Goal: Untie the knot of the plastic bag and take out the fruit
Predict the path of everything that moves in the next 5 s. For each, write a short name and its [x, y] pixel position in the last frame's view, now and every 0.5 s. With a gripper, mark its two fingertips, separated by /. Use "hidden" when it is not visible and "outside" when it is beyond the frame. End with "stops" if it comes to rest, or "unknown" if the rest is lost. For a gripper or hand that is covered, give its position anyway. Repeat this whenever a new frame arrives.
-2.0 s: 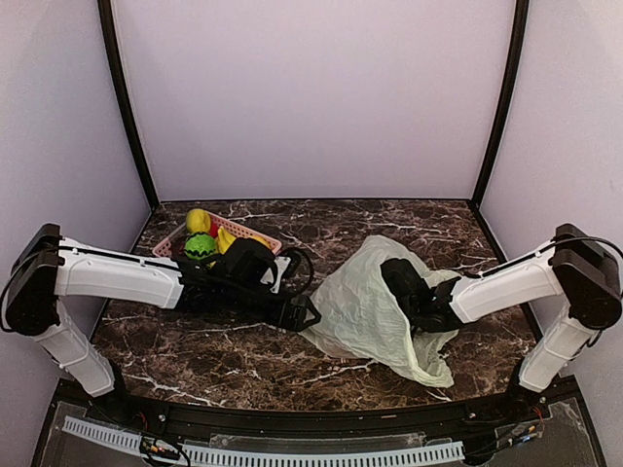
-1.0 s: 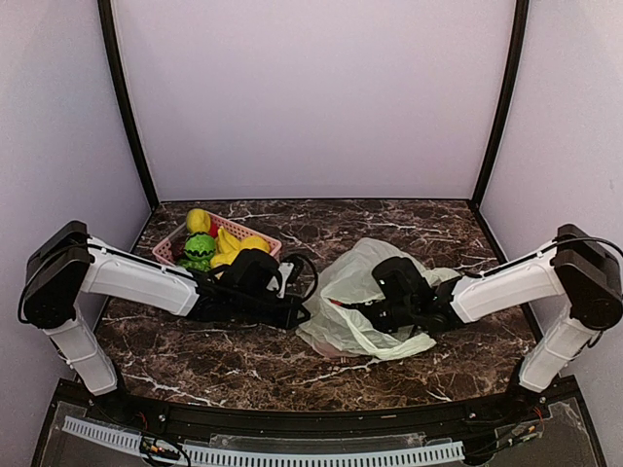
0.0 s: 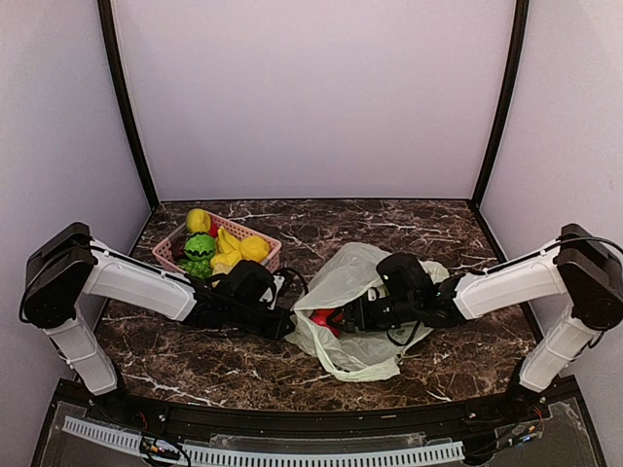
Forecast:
pale green plastic bag: [362, 311] [363, 313] [364, 316] [365, 316] [366, 313] [368, 310] [370, 309] [368, 311] [369, 322] [370, 329] [370, 329]
red apple: [324, 320] [328, 323] [332, 325] [347, 324] [375, 318] [403, 313] [398, 355] [404, 325] [389, 277] [368, 254] [346, 261]
robot's left gripper: [293, 328]/[293, 328] [302, 333]/[303, 333] [303, 332]/[303, 333] [291, 322]/[291, 322] [283, 318]/[283, 319] [285, 311]/[285, 311] [291, 298]/[291, 299] [291, 294]/[291, 294] [271, 287]/[292, 292] [276, 242]/[301, 264] [315, 248]/[337, 280]
robot's right gripper: [327, 321]/[349, 321] [309, 324]/[334, 324] [309, 329]/[327, 329] [339, 312]/[358, 312] [387, 297]/[405, 297] [401, 299]/[413, 296] [382, 346]/[394, 342] [396, 324]/[399, 317] [378, 262]/[392, 258] [358, 239]/[375, 239] [333, 247]/[345, 248]

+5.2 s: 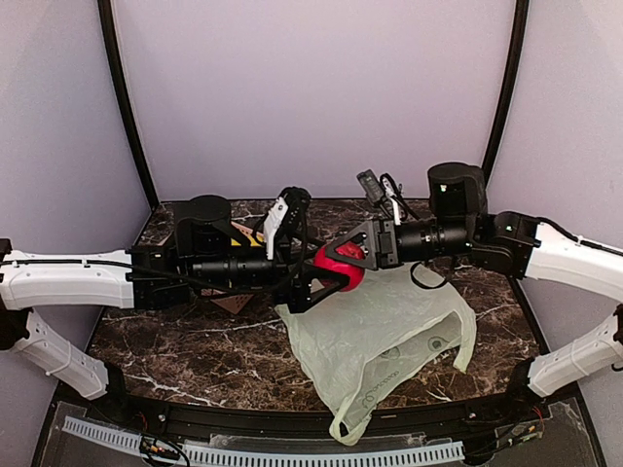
red apple: [339, 266] [338, 266] [305, 252] [248, 234] [180, 241] [168, 245] [172, 248] [172, 249] [170, 247] hidden hidden
robot's left gripper: [327, 248]/[347, 280] [334, 256]/[347, 277] [329, 257]/[345, 278] [219, 222]/[240, 225] [152, 240]/[174, 235] [158, 247]/[180, 243] [160, 249]/[182, 245] [156, 250]/[186, 244] [137, 228]/[170, 223] [240, 246]/[272, 260] [328, 285]/[358, 315]
robot's right gripper: [327, 252]/[338, 252] [325, 252]/[335, 252] [326, 244]/[346, 246] [366, 223]/[398, 229] [366, 228]/[400, 234] [368, 233]/[401, 240] [370, 237]/[403, 244] [370, 237]/[403, 244] [373, 246]/[407, 250] [425, 271]/[463, 271] [444, 301]/[454, 300]

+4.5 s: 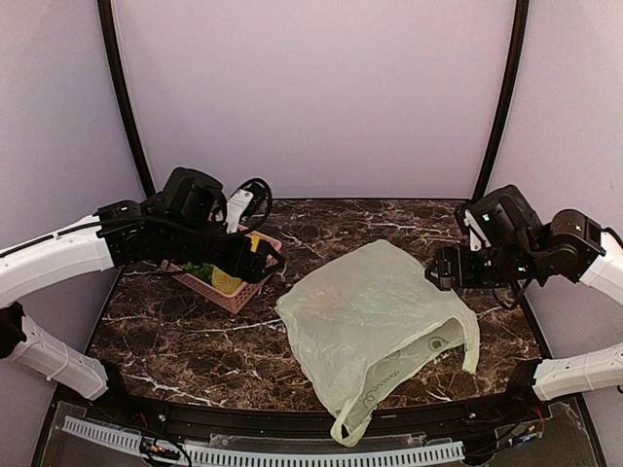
pale green plastic bag: [370, 329] [370, 329] [370, 325] [371, 324] [371, 321] [371, 312] [368, 310] [364, 307] stops
robot's left gripper: [252, 248]/[284, 264] [330, 287]/[360, 317] [362, 306]/[393, 342] [351, 322]/[379, 356] [358, 336]/[359, 337] [344, 306]/[345, 307] [343, 291]/[344, 291] [339, 284]/[340, 284] [338, 280]/[339, 280] [343, 290]/[343, 291] [344, 291]/[344, 292]
robot's right gripper: [427, 273]/[464, 273] [445, 300]/[452, 300] [438, 284]/[438, 284] [435, 281]/[436, 281] [434, 279]/[435, 279] [423, 254]/[448, 255] [378, 294]/[394, 284] [359, 333]/[375, 320] [357, 354]/[372, 342] [365, 327]/[392, 318] [362, 302]/[397, 295]

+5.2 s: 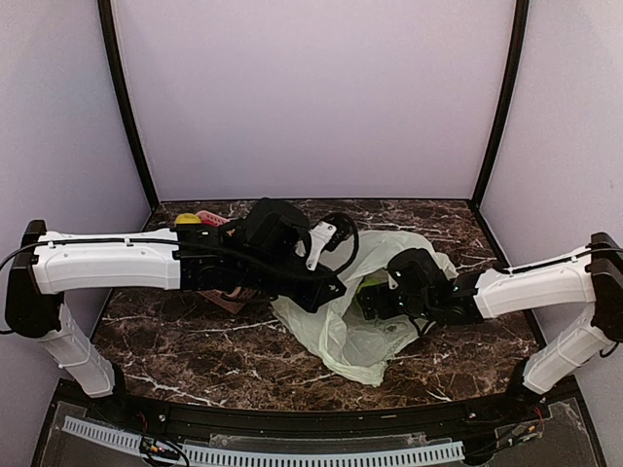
pale green plastic bag: [361, 302] [360, 301] [360, 299] [360, 298] [360, 301] [361, 305] [366, 326] stops
green apple: [372, 295] [368, 294] [368, 300] [370, 310] [370, 322] [380, 282] [373, 244] [346, 242] [337, 247] [336, 246] [331, 243]
robot's left gripper: [344, 292]/[344, 292] [341, 293]/[342, 294] [340, 292]/[341, 292] [334, 284]/[335, 284] [334, 283]/[335, 284] [332, 282]/[336, 284] [288, 235]/[321, 254] [318, 243]/[337, 260] [334, 261]/[350, 274] [336, 254]/[348, 262] [336, 253]/[346, 259]
robot's right gripper: [359, 297]/[394, 288] [352, 297]/[381, 285] [353, 295]/[376, 285] [357, 310]/[380, 298] [361, 331]/[384, 316] [374, 282]/[396, 271] [369, 239]/[388, 234] [348, 238]/[355, 231] [342, 244]/[344, 235] stops

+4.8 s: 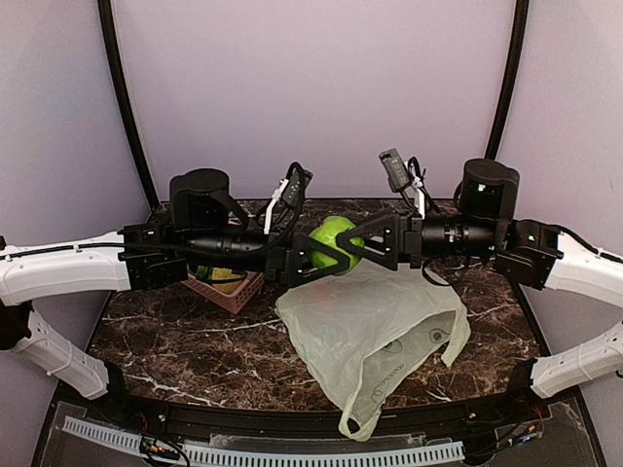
green apple: [335, 245] [325, 240] [251, 215] hidden hidden hidden [213, 218] [213, 218] hidden hidden [213, 218]
robot's left gripper: [337, 253]/[347, 260] [327, 250]/[339, 254] [235, 230]/[258, 228] [205, 207]/[229, 211] [200, 207]/[223, 214] [196, 211]/[220, 219] [194, 211]/[222, 221] [189, 195]/[220, 204] [253, 233]/[283, 246] [337, 323]/[367, 351] [355, 327]/[386, 359]
robot's right gripper: [338, 242]/[342, 234] [350, 224]/[362, 215] [364, 215]/[388, 212] [364, 223]/[390, 221] [365, 225]/[391, 224] [362, 228]/[389, 226] [365, 225]/[391, 224] [368, 224]/[394, 223] [389, 236]/[424, 235] [405, 244]/[443, 247] [408, 244]/[445, 247]

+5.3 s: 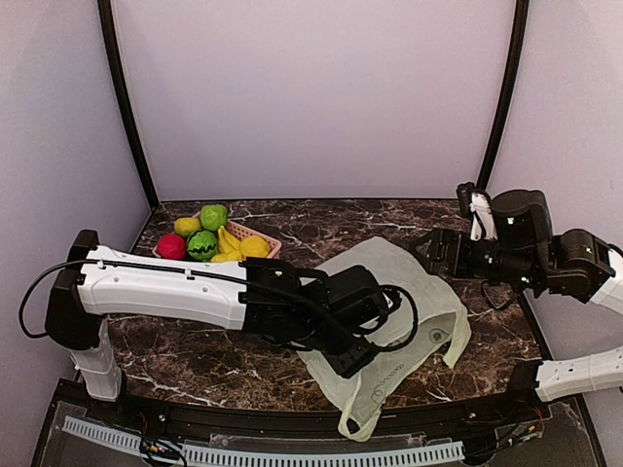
pale green plastic bag: [370, 327] [370, 325] [369, 319] [363, 308] [360, 308] [361, 311] [365, 317] stops
robot's left gripper: [350, 336]/[370, 361] [359, 348]/[361, 349] [350, 325]/[350, 325] [334, 295]/[335, 296] [328, 289]/[329, 289] [330, 292]/[330, 293] [376, 311]/[377, 312] [393, 315]/[413, 339] [282, 267]/[314, 275] [290, 292]/[319, 295] [306, 299]/[311, 299]
robot's right gripper: [411, 245]/[447, 250] [413, 248]/[449, 253] [418, 254]/[442, 251] [368, 318]/[384, 304] [354, 350]/[369, 334] [355, 351]/[375, 339] [344, 321]/[369, 315] [332, 326]/[361, 320] [327, 326]/[357, 320] [324, 322]/[353, 317] [324, 313]/[353, 311]

